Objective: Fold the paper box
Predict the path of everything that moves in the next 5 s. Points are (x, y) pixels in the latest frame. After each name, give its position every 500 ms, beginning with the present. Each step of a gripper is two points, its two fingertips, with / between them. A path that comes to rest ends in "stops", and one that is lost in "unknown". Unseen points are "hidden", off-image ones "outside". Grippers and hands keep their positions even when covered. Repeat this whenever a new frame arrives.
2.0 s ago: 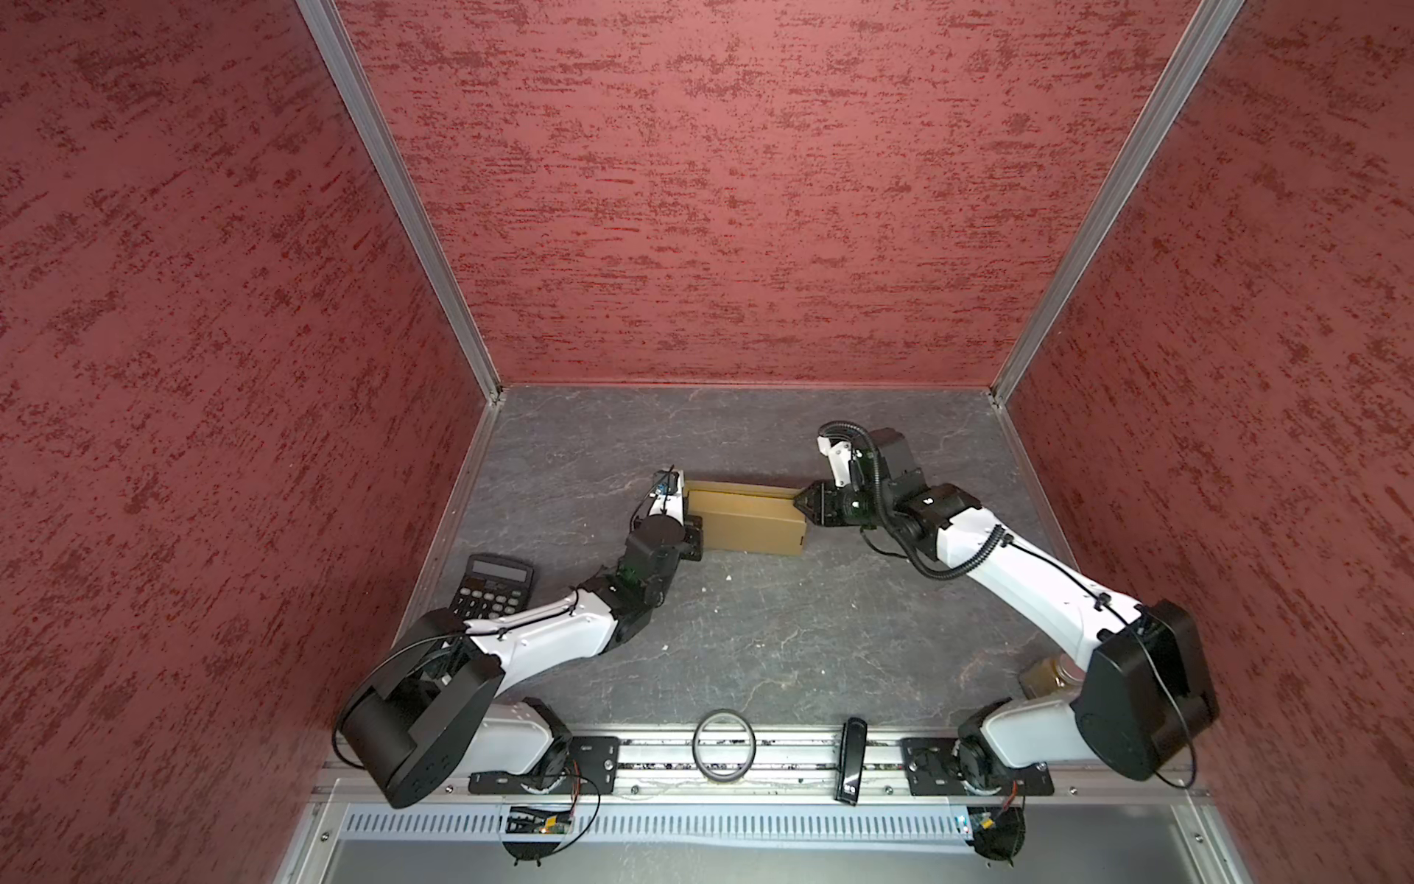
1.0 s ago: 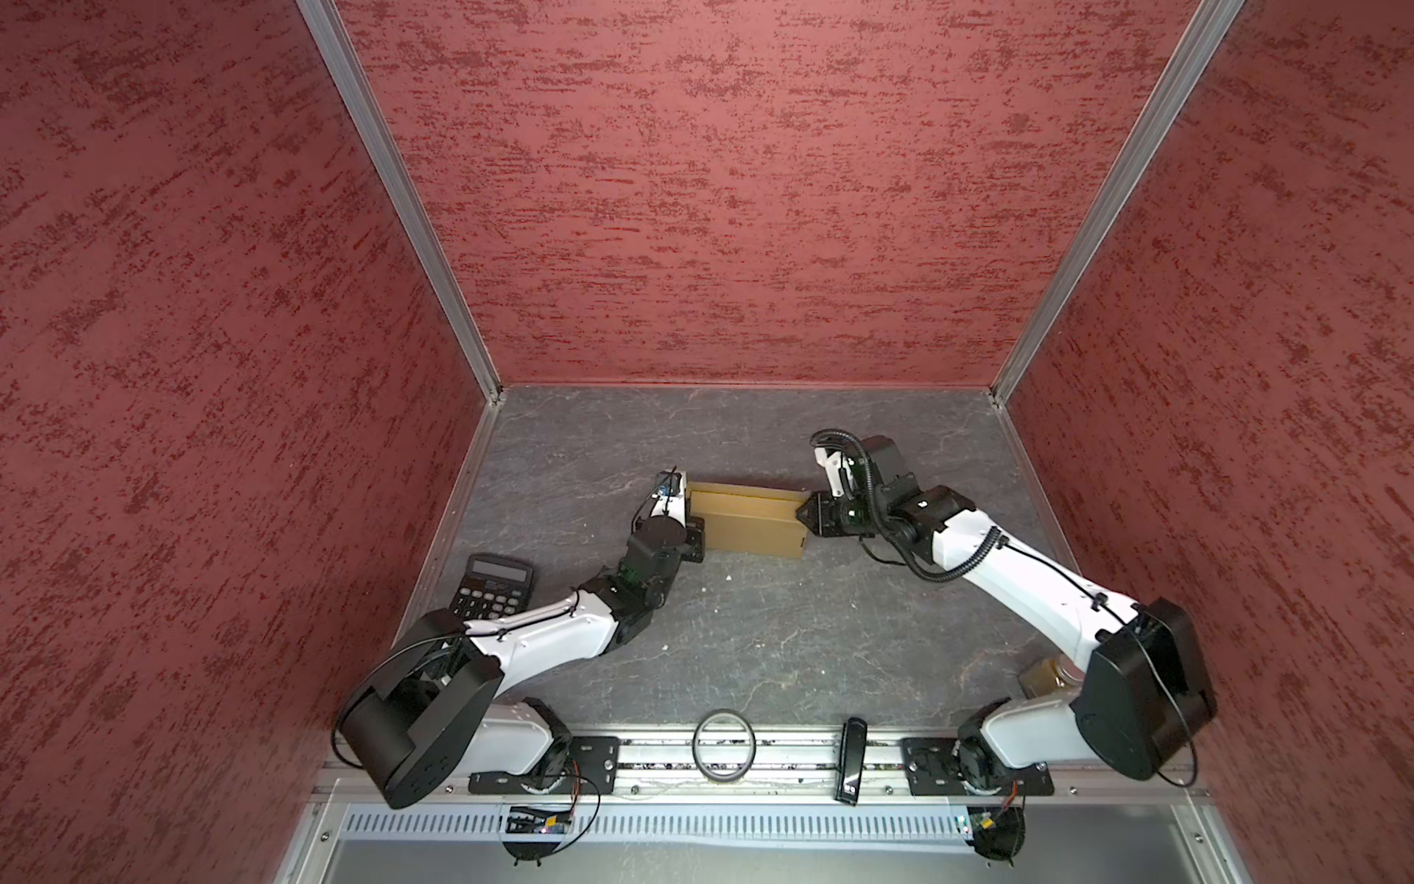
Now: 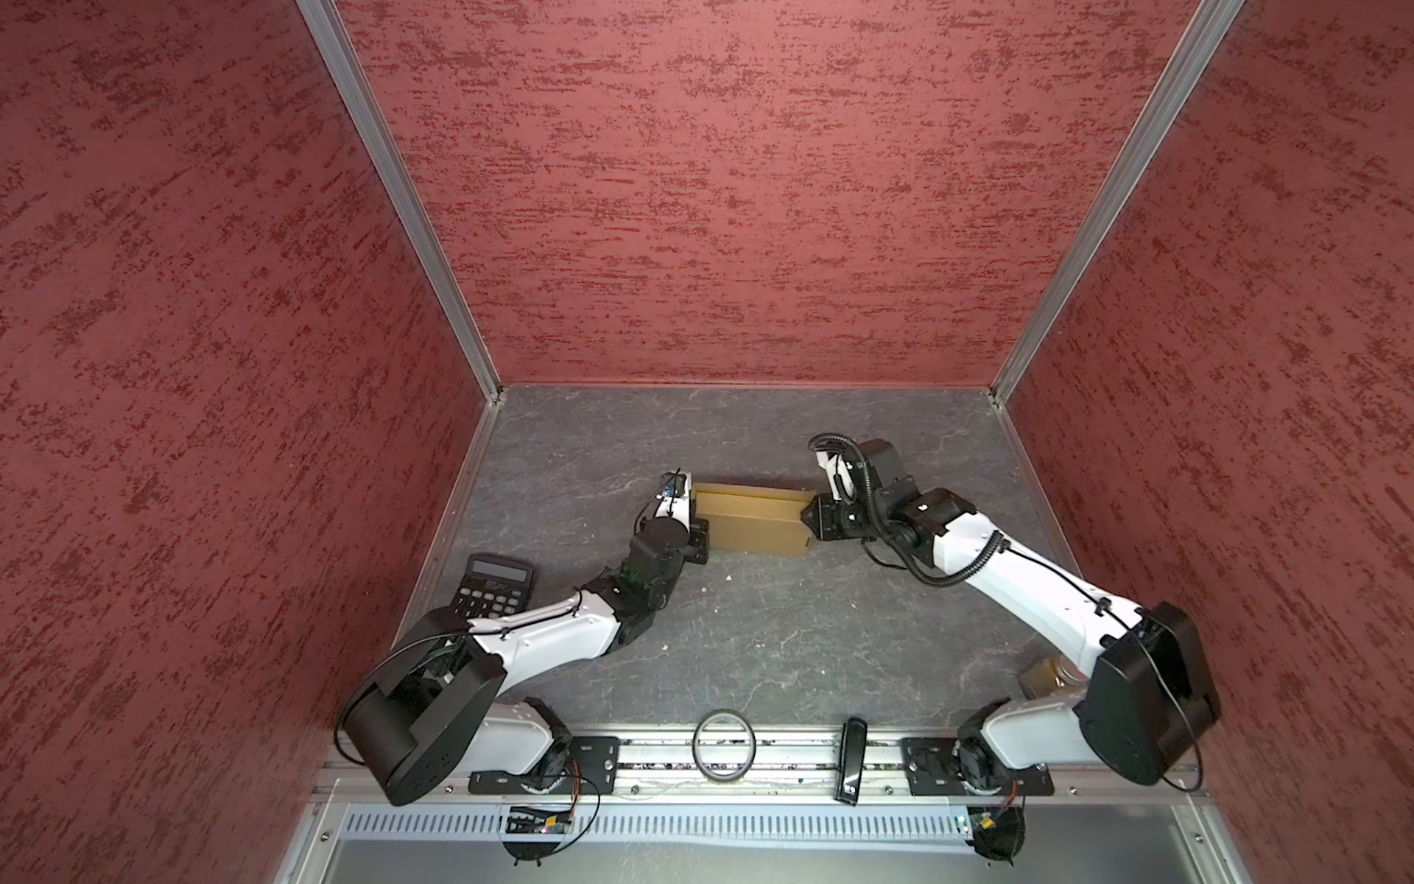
robot's left gripper: (695, 507)/(695, 507) (697, 508)/(698, 508) (698, 508)/(698, 508) (698, 508)/(698, 508) (698, 508)/(698, 508) (698, 508)/(698, 508) (698, 507)/(698, 507) (698, 507)/(699, 507) (699, 506)/(699, 506) (686, 511)/(700, 514) (667, 551)/(694, 559)
robot's right gripper: (801, 517)/(812, 516) (806, 515)/(820, 515) (815, 501)/(852, 477) (784, 532)/(805, 481) (774, 537)/(787, 487) (772, 527)/(782, 488) (771, 529)/(782, 492) (772, 525)/(779, 501) stops

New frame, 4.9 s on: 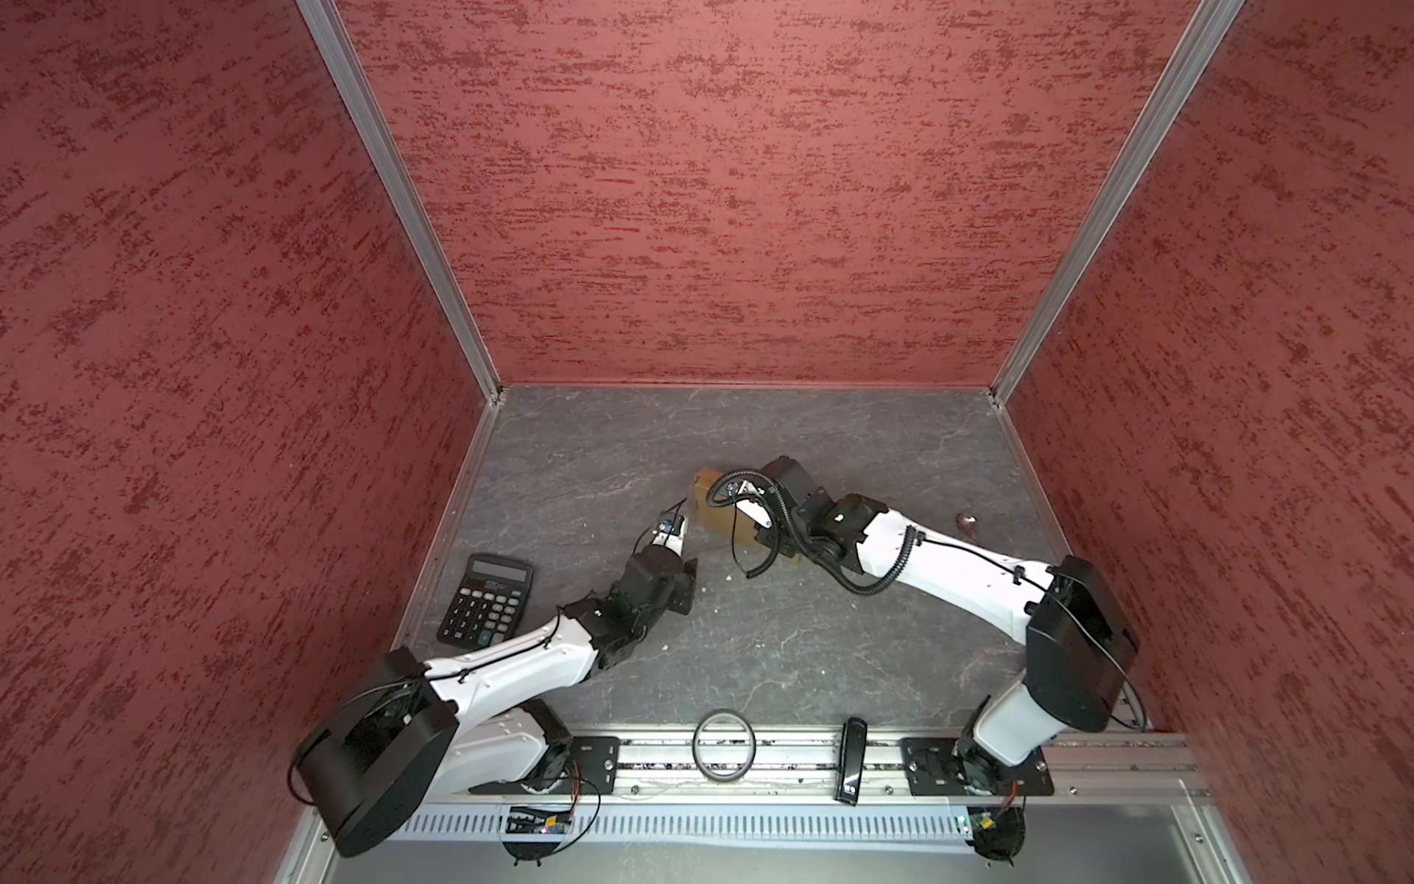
robot's left gripper: (672, 555)/(696, 562) (622, 495)/(651, 489) (673, 462)/(693, 456) (696, 475)/(713, 473) (699, 479)/(715, 478) (703, 478)/(720, 477) (706, 478)/(724, 477) (707, 477)/(726, 477) (709, 477)/(728, 476) (712, 477)/(732, 477) (702, 486)/(726, 486)
robot's right gripper: (764, 518)/(772, 503) (763, 518)/(771, 503) (760, 518)/(768, 503) (760, 518)/(768, 503) (758, 524)/(770, 500) (769, 497)/(796, 469) (805, 514)/(837, 520) (803, 513)/(827, 523) (809, 523)/(820, 528) (822, 522)/(827, 524) (838, 513)/(853, 519)

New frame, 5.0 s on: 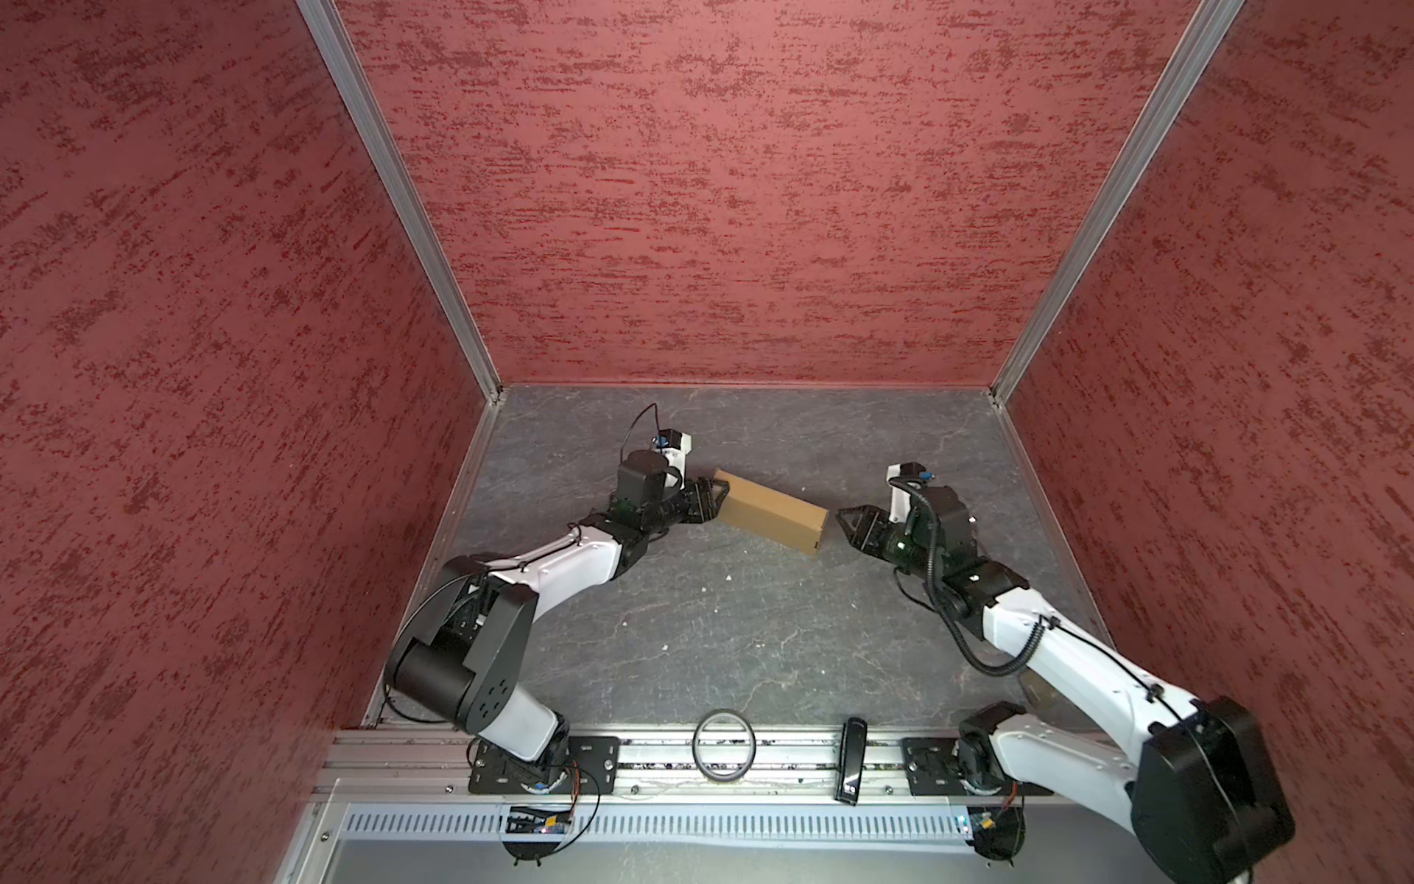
brown cardboard box: (771, 511) (749, 558) (740, 577) (740, 577) (740, 577) (740, 577) (740, 577) (740, 577) (739, 572) (742, 561) (742, 559)
robot's left gripper: (702, 486)/(726, 486) (676, 475)/(703, 474) (664, 503)/(689, 500) (592, 502)/(642, 489) (568, 489)/(620, 477) (601, 499)/(650, 491) (660, 529)/(705, 529) (679, 558)/(718, 558) (678, 573)/(716, 571) stops
robot's right gripper: (838, 513)/(853, 519) (833, 497)/(852, 505) (827, 532)/(847, 537) (869, 490)/(918, 499) (919, 486)/(971, 501) (876, 504)/(910, 511) (811, 567)/(839, 580) (780, 576)/(804, 590) (770, 558)/(793, 571) (770, 532)/(794, 542) (767, 533)/(797, 545)

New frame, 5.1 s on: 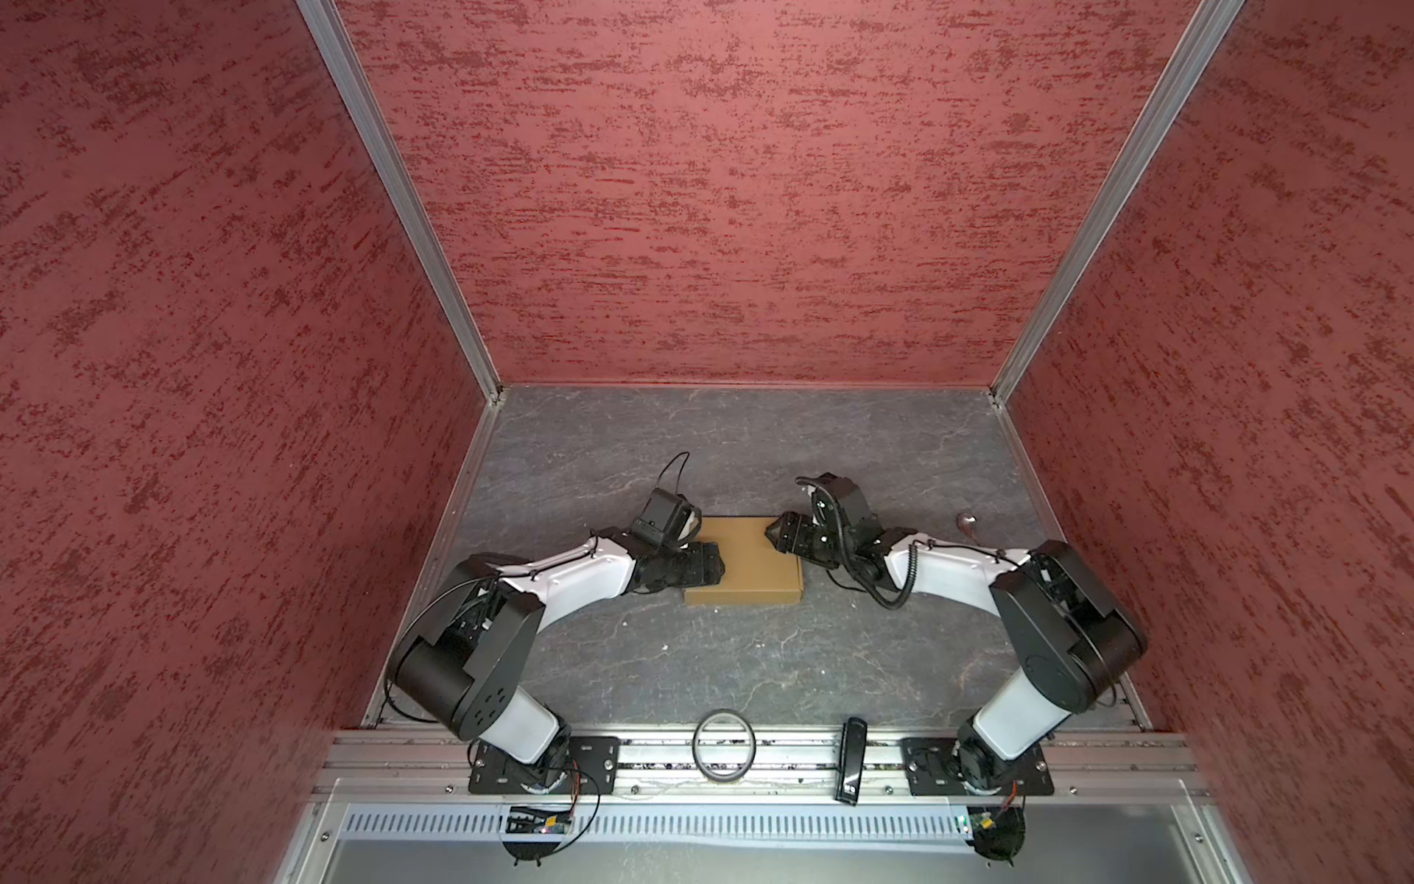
robot's left gripper: (683, 574)/(724, 570) (672, 556)/(718, 553) (620, 504)/(674, 502) (548, 502)/(605, 492) (529, 507)/(583, 495) (546, 499)/(598, 493) stops
robot's right gripper: (767, 532)/(797, 544) (775, 530)/(809, 542) (807, 503)/(853, 507) (894, 495)/(951, 505) (922, 498)/(983, 511) (943, 505)/(1002, 522) (949, 508)/(1006, 525) (933, 503)/(986, 515) (933, 487)/(986, 499) stops

